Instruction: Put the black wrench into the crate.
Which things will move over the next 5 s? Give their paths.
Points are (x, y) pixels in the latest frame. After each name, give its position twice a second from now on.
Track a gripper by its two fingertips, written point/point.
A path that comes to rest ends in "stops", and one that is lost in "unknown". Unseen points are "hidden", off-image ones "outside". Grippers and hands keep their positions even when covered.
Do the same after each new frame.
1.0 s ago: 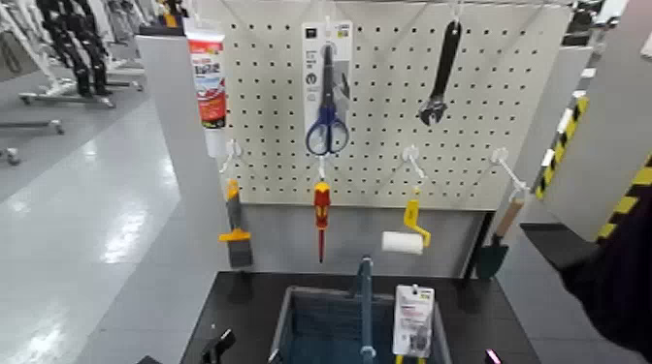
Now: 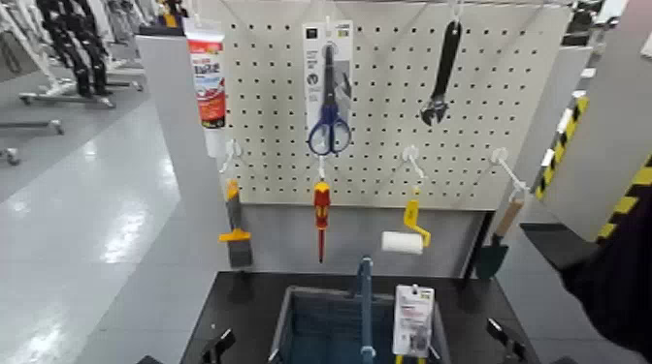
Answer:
black adjustable wrench: (442, 75) (443, 75) (443, 75) (443, 75) (443, 74) (441, 74) (438, 75) (437, 73) (441, 67) (459, 37) (449, 105)
robot's right gripper: (433, 357)/(491, 328) (452, 310)/(511, 285) (456, 251)/(513, 228) (446, 197)/(501, 173) (429, 156)/(482, 131) (415, 120)/(465, 92) (410, 88)/(439, 72) (423, 73)/(426, 71) (428, 67)/(429, 66) (449, 22)/(451, 21) (431, 88)/(433, 87)

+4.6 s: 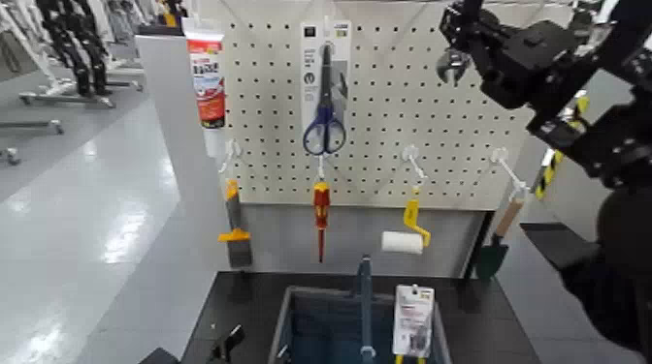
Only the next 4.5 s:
black adjustable wrench: (463, 32) (446, 123) (430, 215) (422, 264) (415, 314) hidden hidden hidden hidden hidden
robot's right gripper: (449, 22)/(451, 20) (429, 110)/(430, 109) (419, 212)/(421, 212) (412, 273)/(414, 273) (403, 308)/(404, 308) (394, 331)/(402, 328) (390, 333)/(419, 319) (396, 333)/(437, 312) (424, 342)/(480, 322) outside

